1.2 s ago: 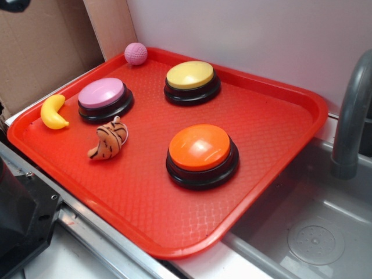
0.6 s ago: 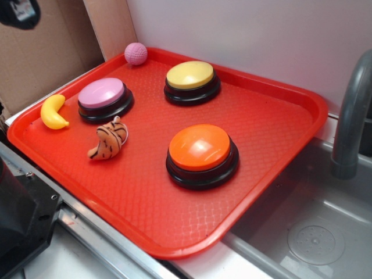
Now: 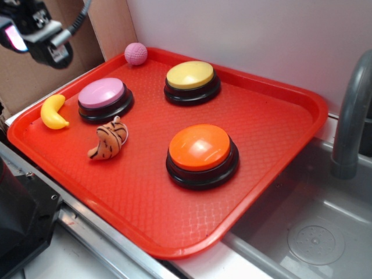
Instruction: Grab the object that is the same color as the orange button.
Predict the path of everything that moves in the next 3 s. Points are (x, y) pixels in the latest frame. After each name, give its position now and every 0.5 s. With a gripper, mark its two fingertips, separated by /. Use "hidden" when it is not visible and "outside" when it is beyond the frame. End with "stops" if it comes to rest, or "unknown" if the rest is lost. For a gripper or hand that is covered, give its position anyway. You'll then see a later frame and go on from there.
orange striped plush tiger: (109, 139) (109, 139) (109, 139) (107, 139) (104, 139) (96, 114) (86, 73)
robot's right gripper: (30, 51)/(62, 61) (54, 83)/(88, 94) (83, 112)/(116, 125) (93, 132)/(126, 144) (97, 142)/(121, 151) (87, 132)/(105, 137) (79, 84)/(95, 87)

